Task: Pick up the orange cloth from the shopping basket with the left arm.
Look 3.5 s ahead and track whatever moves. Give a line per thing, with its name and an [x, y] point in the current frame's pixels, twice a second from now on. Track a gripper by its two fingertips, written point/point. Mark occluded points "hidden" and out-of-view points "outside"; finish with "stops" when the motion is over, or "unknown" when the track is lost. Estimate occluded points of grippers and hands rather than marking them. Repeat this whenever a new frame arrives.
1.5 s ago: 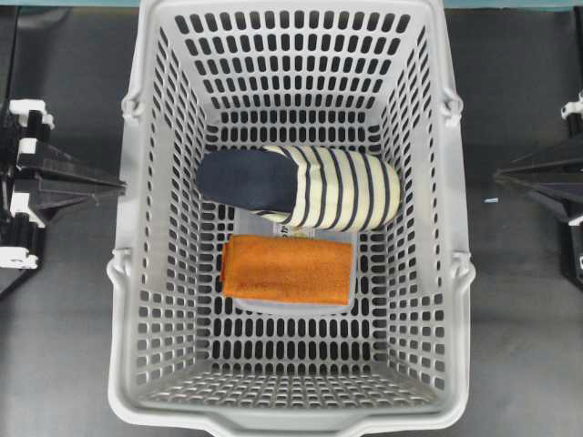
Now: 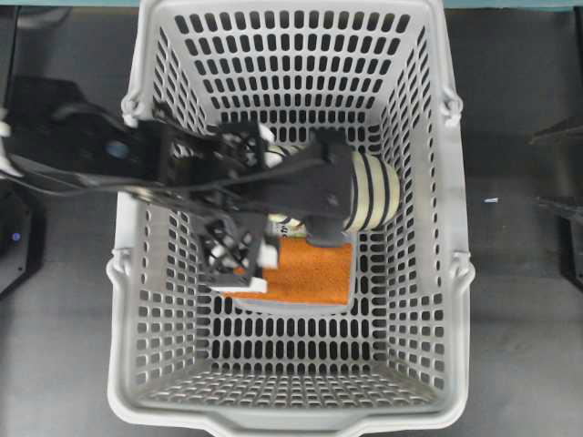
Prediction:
orange cloth: [287, 269] [287, 270] [287, 270] [285, 268] [292, 251] [293, 243] [293, 239] [293, 237]
robot's left gripper: [298, 204]/[295, 249] [313, 238]/[305, 306] [309, 251]/[303, 304] [311, 261]/[309, 276] [336, 228]/[333, 249] [334, 225]/[331, 245] [333, 221]/[330, 242] [330, 222]/[327, 242]

